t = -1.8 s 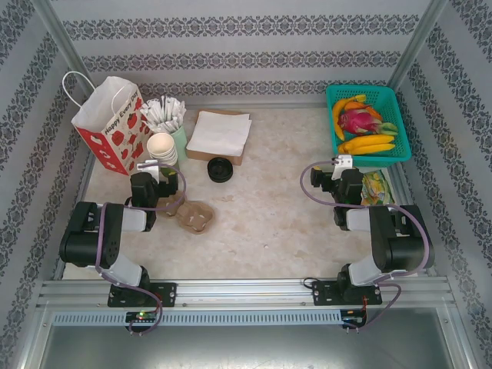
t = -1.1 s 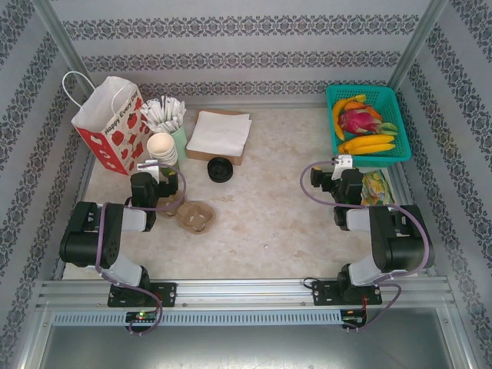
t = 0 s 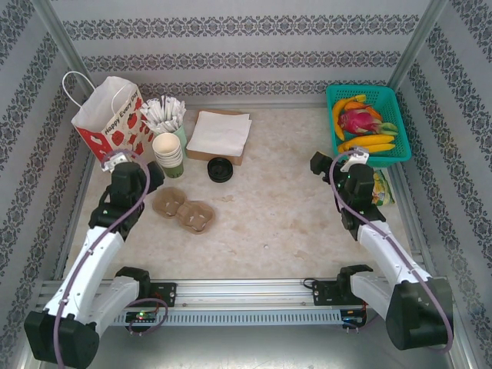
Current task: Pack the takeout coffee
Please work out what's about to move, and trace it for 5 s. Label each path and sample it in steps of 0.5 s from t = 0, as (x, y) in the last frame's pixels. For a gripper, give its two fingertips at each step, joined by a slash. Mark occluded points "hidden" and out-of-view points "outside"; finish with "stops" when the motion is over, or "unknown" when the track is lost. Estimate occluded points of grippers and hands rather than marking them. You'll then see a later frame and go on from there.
stack of paper cups: (169, 157) (170, 157) (170, 157) (171, 158) (172, 160) (169, 159) (165, 159) (168, 155) (181, 157) stops
green paper cup: (168, 150) (168, 151) (168, 151) (169, 151) (170, 153) (167, 152) (163, 151) (166, 147) (178, 149) stops
robot's left gripper: (126, 181)/(152, 167) (138, 170)/(159, 157) (148, 157)/(162, 150) (152, 155)/(159, 152) (154, 153)/(158, 151) (155, 151)/(156, 151) (148, 151)/(149, 150) (152, 145)/(152, 145) (162, 150)/(163, 150) stops
robot's right gripper: (318, 153)/(341, 162) (279, 146)/(301, 152) (271, 140)/(294, 146) (271, 141)/(294, 147) (271, 141)/(294, 147) (272, 140)/(295, 145) (273, 141)/(297, 146) (263, 144)/(287, 146) (202, 144)/(218, 152) (189, 146)/(199, 155) (190, 146)/(198, 154)

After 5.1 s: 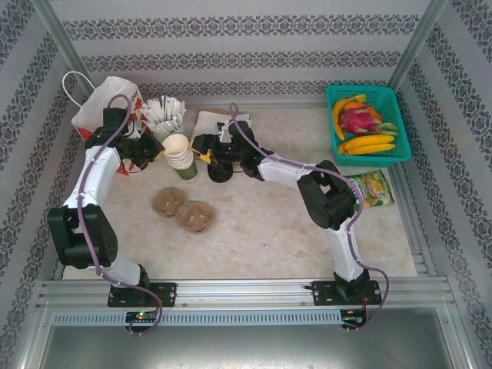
stack of paper cups: (181, 158) (179, 158) (177, 158) (175, 159) (173, 163) (176, 164) (178, 165) (181, 166) (185, 164) (190, 163) (193, 162)
green paper cup: (178, 151) (177, 150) (176, 150) (176, 151) (176, 156) (178, 157) (180, 158) (182, 159) (187, 157) (191, 156) (194, 155)
robot's left gripper: (163, 151)/(164, 151) (166, 153)/(166, 153) (168, 146)/(168, 146) (164, 148)/(164, 148) (164, 152)/(164, 151) (165, 154)/(166, 154) (166, 155)/(166, 154) (141, 169)/(158, 150) (173, 179)/(197, 179) (179, 158)/(202, 170) (187, 156)/(204, 167)
robot's right gripper: (190, 146)/(198, 154) (191, 148)/(197, 156) (195, 151)/(201, 158) (202, 156)/(211, 162) (190, 141)/(201, 144) (188, 153)/(200, 155) (189, 156)/(190, 156) (200, 146)/(200, 146) (204, 144)/(204, 144) (207, 148)/(207, 148) (206, 149)/(207, 149)

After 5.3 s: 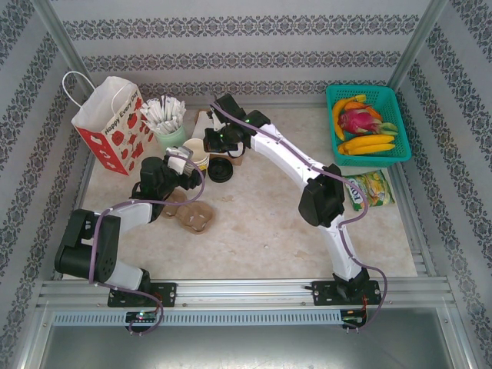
green paper cup: (195, 155) (199, 151) (199, 149) (198, 148) (196, 153) (196, 157) (196, 157) (197, 158) (201, 153) (208, 145) (242, 142)
robot's right gripper: (207, 148)/(208, 148) (213, 143)/(214, 144) (207, 139)/(207, 139) (205, 143)/(206, 143) (207, 129)/(207, 129) (205, 139)/(215, 139) (205, 149)/(211, 148) (205, 149)/(211, 148) (208, 149)/(209, 149) (222, 139)/(223, 139) (256, 139)/(257, 138)

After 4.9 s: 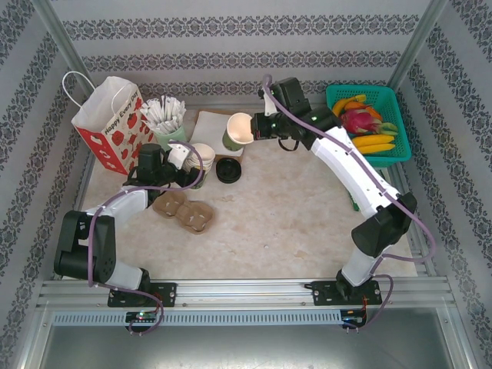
stack of paper cups: (199, 166) (192, 164) (187, 168) (186, 168) (186, 168) (187, 169) (193, 166) (196, 161) stops
green paper cup: (238, 131) (253, 172) (243, 189) (238, 192) stops
black cup lid: (228, 169) (228, 169) (228, 169) (228, 169) (228, 169) (228, 169) (228, 168) (228, 165) (228, 160) (225, 158) (221, 152)
robot's left gripper: (188, 157)/(204, 169) (181, 156)/(199, 167) (173, 170)/(195, 181) (161, 166)/(187, 172) (163, 181)/(180, 174) (173, 174)/(183, 170) (180, 166)/(187, 163) (182, 162)/(191, 158) (178, 160)/(192, 155) (184, 151)/(200, 147) (200, 150)/(211, 149)
robot's right gripper: (254, 127)/(255, 127) (271, 171)/(272, 171) (253, 185)/(254, 185) (240, 181)/(253, 179) (230, 155)/(244, 151) (213, 170)/(224, 164) (216, 172)/(224, 168) (220, 169)/(221, 168) (224, 161)/(225, 160) (219, 155)/(219, 155) (209, 158)/(209, 158)

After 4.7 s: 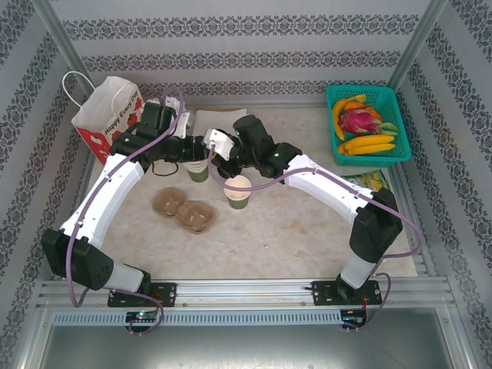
black cup lid: (224, 157) (219, 148) (214, 138) (215, 125) (221, 116) (222, 118) (226, 120) (240, 118) (261, 123) (259, 144) (252, 156)
robot's left gripper: (198, 153)/(214, 151) (200, 148)/(210, 148) (205, 143)/(208, 143) (206, 119)/(208, 121) (204, 107)/(207, 109) (216, 115)/(218, 117) (215, 115)/(217, 118) (202, 116)/(226, 139) (196, 124)/(221, 135) (218, 129)/(232, 154) (232, 140)/(236, 164)
robot's right gripper: (210, 158)/(210, 158) (207, 159)/(208, 158) (205, 161)/(214, 148) (205, 117)/(213, 134) (214, 109)/(213, 131) (228, 98)/(223, 116) (224, 110)/(223, 114) (240, 111)/(240, 114) (257, 127)/(258, 126) (262, 159)/(262, 156) (251, 178)/(251, 175)

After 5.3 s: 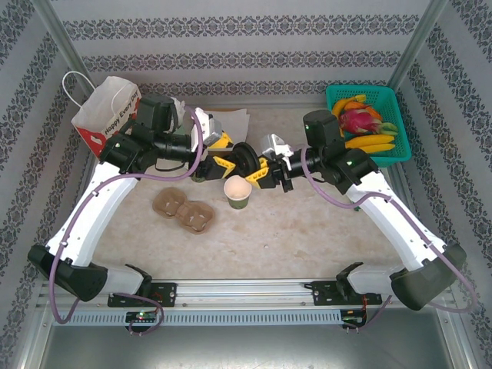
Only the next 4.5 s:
black cup lid: (246, 160) (243, 161) (241, 160) (237, 162) (234, 170) (228, 197) (233, 193) (237, 190) (237, 187) (236, 185)
robot's left gripper: (233, 146)/(235, 167) (235, 154)/(235, 156) (234, 155)/(234, 156) (226, 147)/(226, 147) (223, 169)/(223, 170) (217, 196)/(218, 196) (224, 192)/(224, 192) (226, 188)/(227, 188) (229, 185)/(229, 185) (226, 183)/(227, 183)
robot's right gripper: (246, 180)/(246, 176) (243, 183)/(242, 179) (246, 184)/(246, 168) (257, 163)/(277, 141) (275, 155)/(299, 158) (267, 173)/(287, 181) (258, 181)/(275, 187) (252, 182)/(266, 188) (247, 184)/(260, 189) (247, 183)/(261, 188)

